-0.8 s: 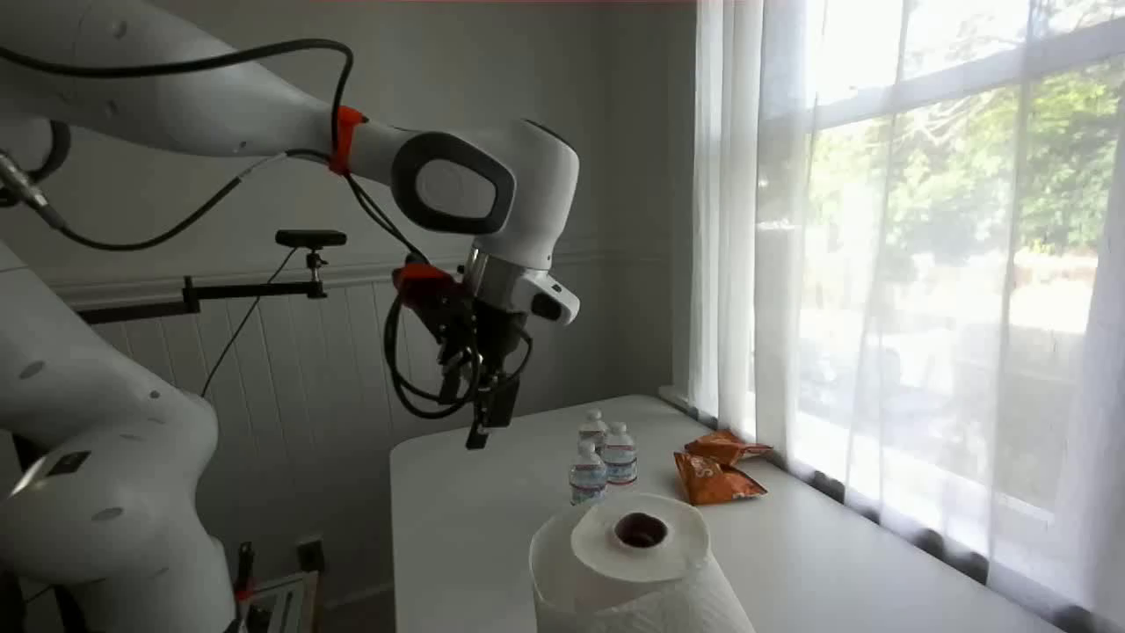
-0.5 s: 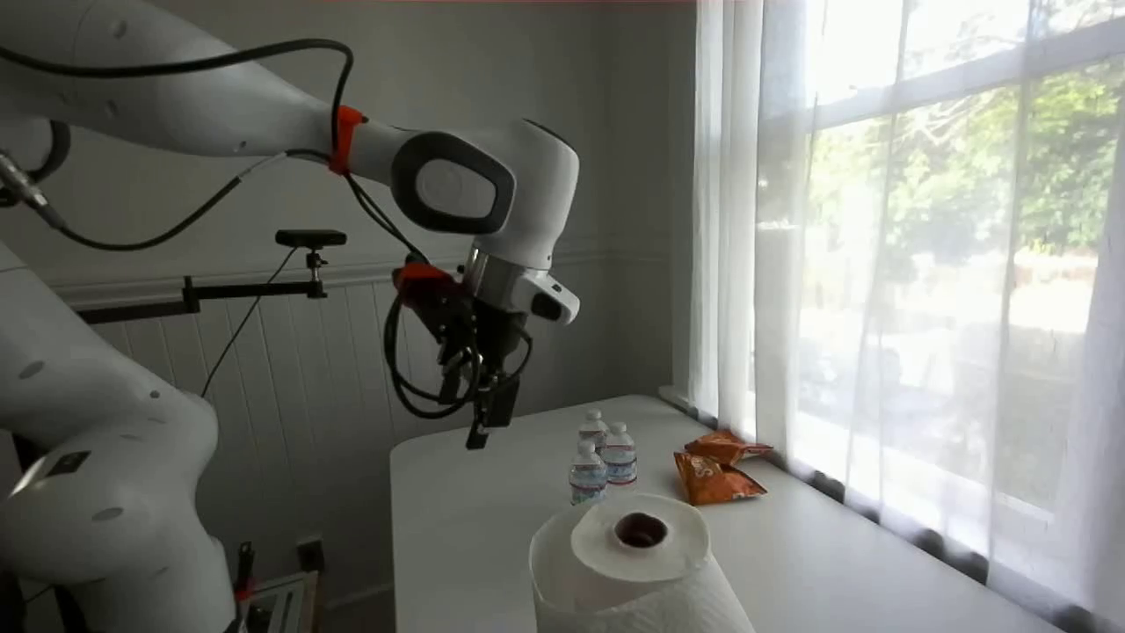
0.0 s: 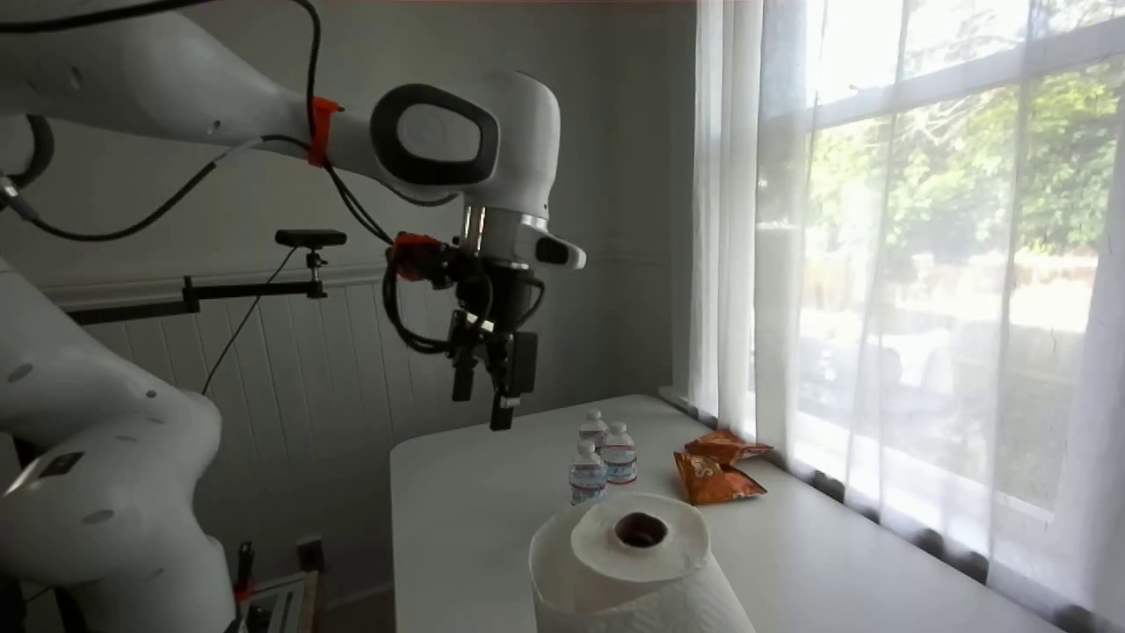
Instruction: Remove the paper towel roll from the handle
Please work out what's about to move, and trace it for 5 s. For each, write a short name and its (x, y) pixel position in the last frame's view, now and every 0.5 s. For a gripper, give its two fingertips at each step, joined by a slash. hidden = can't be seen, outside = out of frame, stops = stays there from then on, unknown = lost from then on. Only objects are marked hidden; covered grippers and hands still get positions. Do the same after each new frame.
white paper towel roll: (640, 619) (640, 619) (640, 619) (640, 619) (640, 619) (640, 619) (640, 619) (640, 619) (640, 618) (640, 599) (636, 556)
gripper: (499, 429)/(464, 403) (567, 386)/(525, 382) (590, 395)/(550, 388) (655, 462)/(614, 432) (667, 550)/(636, 494) (667, 591)/(641, 522) (667, 624)/(645, 544) outside/(645, 553) (655, 621)/(646, 577) (647, 561)/(645, 549) (626, 468)/(624, 460)

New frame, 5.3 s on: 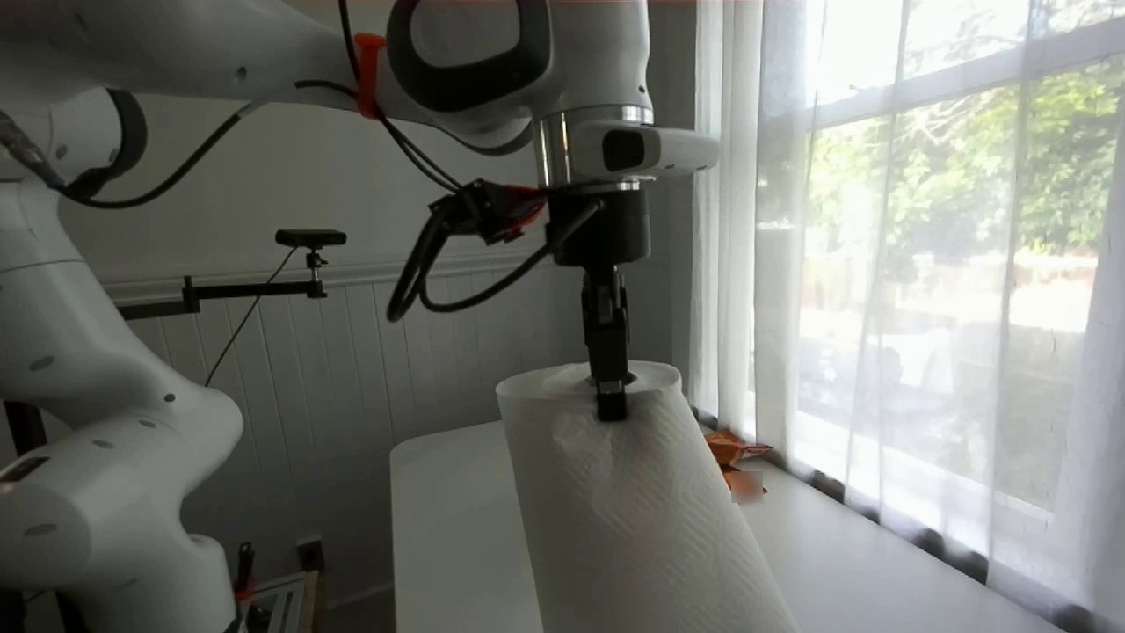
white paper towel roll: (633, 529) (639, 490) (641, 436) (639, 364) (671, 312) (747, 317) (826, 441) (801, 551) (791, 586) (805, 625) (813, 631)
gripper: (614, 422)/(614, 416) (602, 353)/(603, 350) (584, 274)/(585, 274) (571, 196)/(573, 199) (583, 128)/(584, 133) (661, 140)/(661, 141) (771, 280)/(769, 274) (778, 473)/(776, 461) (785, 507)/(784, 494) outside outside

